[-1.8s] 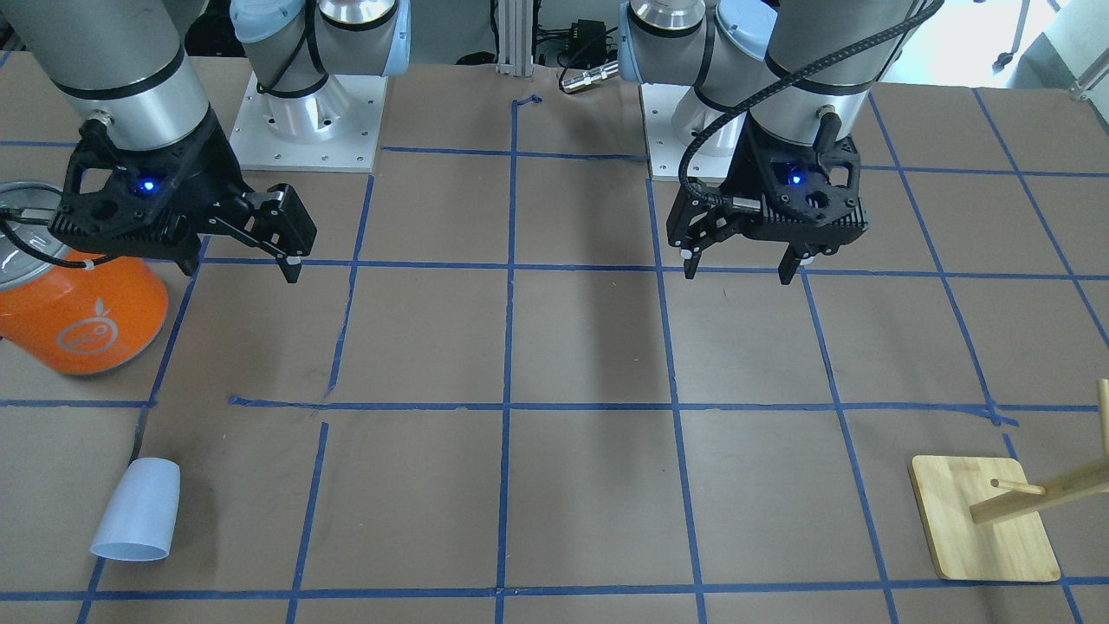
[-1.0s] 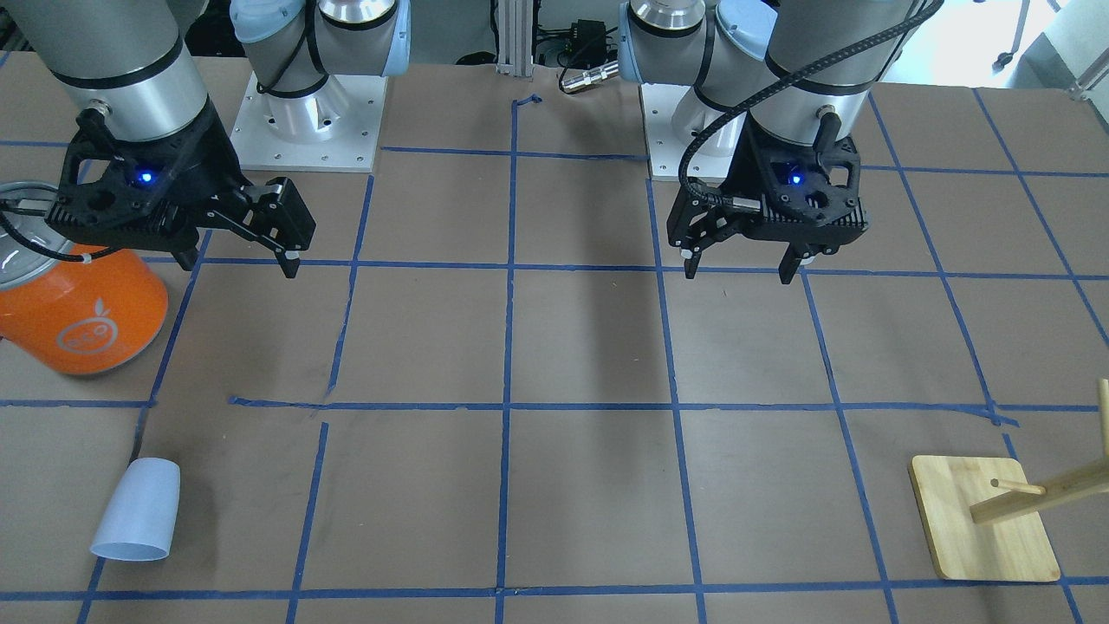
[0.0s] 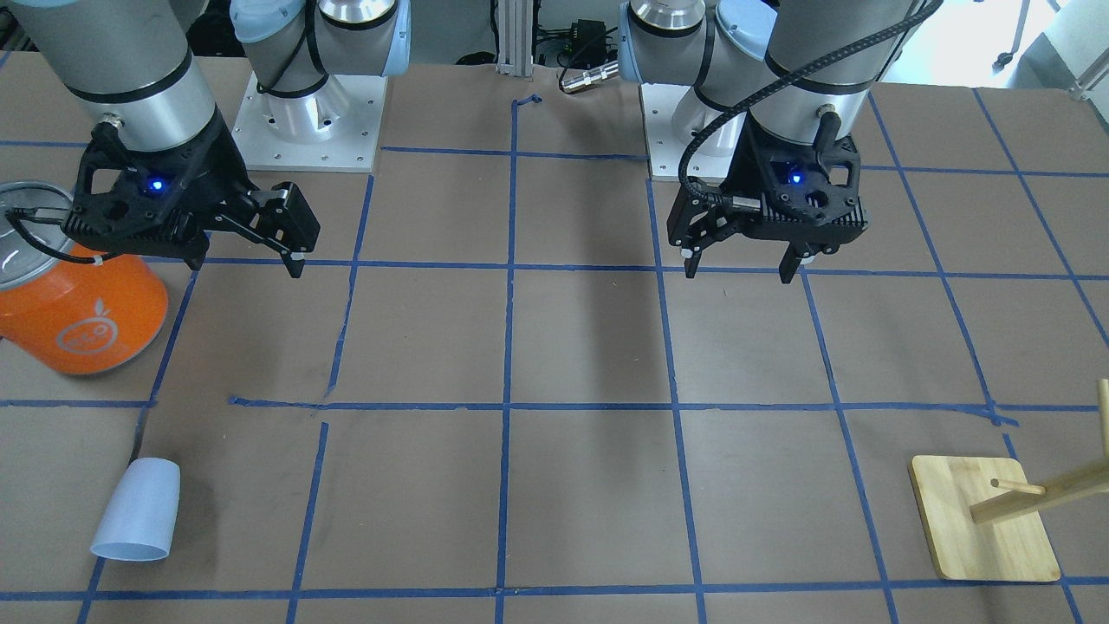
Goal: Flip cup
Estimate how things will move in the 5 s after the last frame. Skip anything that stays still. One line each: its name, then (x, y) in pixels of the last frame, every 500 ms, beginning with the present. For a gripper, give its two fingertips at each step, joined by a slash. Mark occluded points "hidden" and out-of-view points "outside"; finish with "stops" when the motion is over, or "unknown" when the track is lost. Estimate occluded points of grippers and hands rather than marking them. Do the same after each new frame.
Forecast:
light blue cup: (139, 510) (139, 510) (139, 510) (139, 510) (139, 510) (139, 510) (139, 514) (153, 518) (249, 526) (412, 486) (555, 449)
robot's right gripper: (297, 272)/(206, 265) (279, 298)/(187, 288) (224, 371)/(138, 359) (194, 441)/(110, 436) (200, 478)/(122, 478) (190, 482)/(112, 487) (186, 507)/(110, 512) (186, 523)/(118, 530) (349, 499)/(283, 523) (493, 452)/(457, 496) (564, 430)/(564, 476)

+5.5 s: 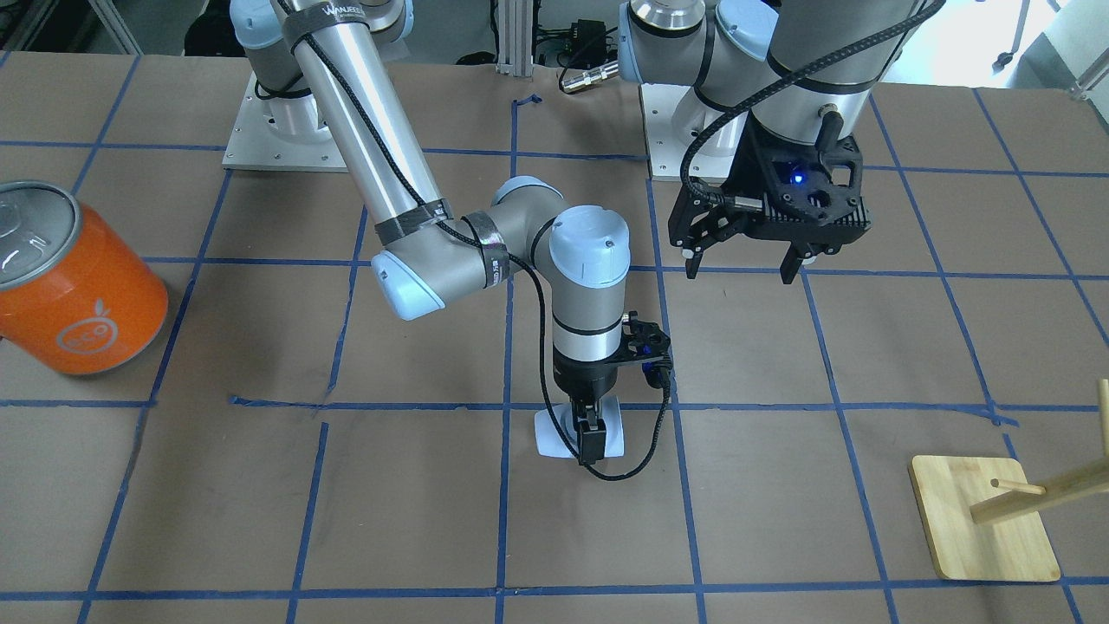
robot's left gripper: (776, 276)/(691, 275) (776, 276)/(691, 275) (776, 276)/(691, 275) (776, 275)/(692, 275) (777, 275)/(692, 275) (773, 284)/(690, 284) (716, 349)/(641, 345) (658, 410)/(593, 402) (634, 433)/(578, 423) (612, 440)/(564, 432) (589, 440)/(563, 438)
robot's right gripper: (578, 416)/(585, 460) (577, 416)/(585, 459) (578, 409)/(587, 461) (575, 396)/(581, 451) (483, 417)/(450, 476) (382, 411)/(296, 442) (305, 364)/(210, 359) (283, 338)/(189, 325) (289, 296)/(198, 284) (286, 279)/(195, 270) (302, 275)/(214, 269)

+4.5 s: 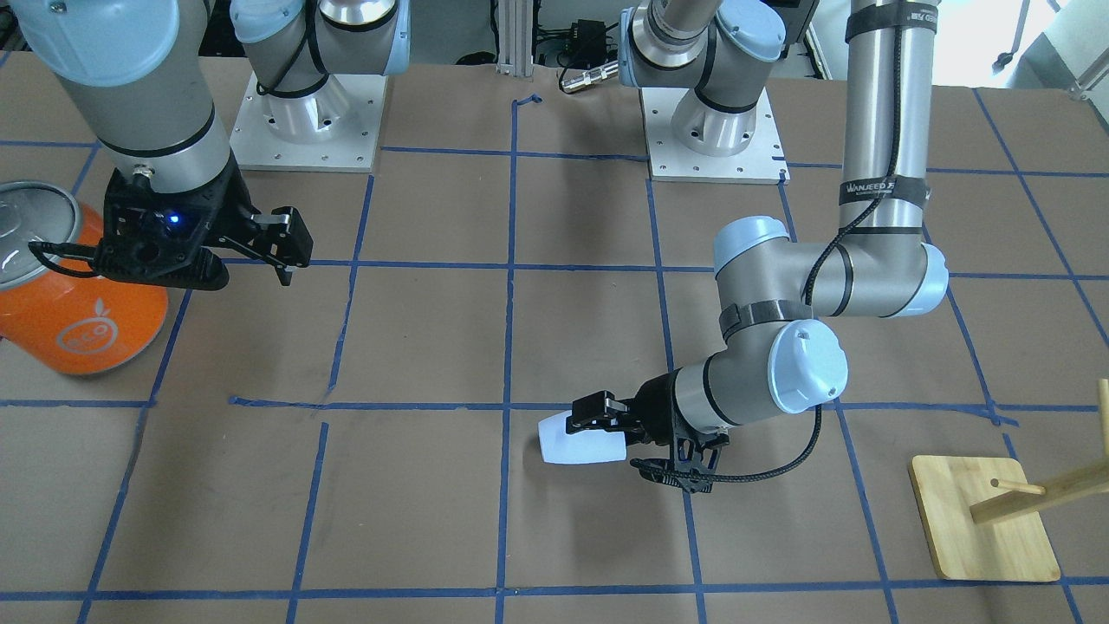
light blue cup: (584, 437) (584, 436) (609, 449) (677, 487) (731, 496) (780, 493) (801, 492) stops
robot's left gripper: (612, 440)/(564, 432) (588, 440)/(564, 438) (580, 444)/(577, 445) (679, 489)/(675, 490) (764, 502)/(759, 502) (780, 489)/(776, 489) (792, 487)/(766, 488) (821, 409)/(741, 408) (793, 271)/(706, 267) (762, 231)/(678, 229) (762, 254)/(677, 252)
robot's right gripper: (286, 279)/(195, 270) (302, 275)/(214, 269) (302, 273)/(214, 266) (305, 252)/(216, 246) (308, 245)/(221, 240) (308, 248)/(222, 242) (309, 248)/(224, 243) (310, 249)/(225, 243) (310, 248)/(225, 243) (309, 245)/(223, 239) (306, 231)/(219, 225)

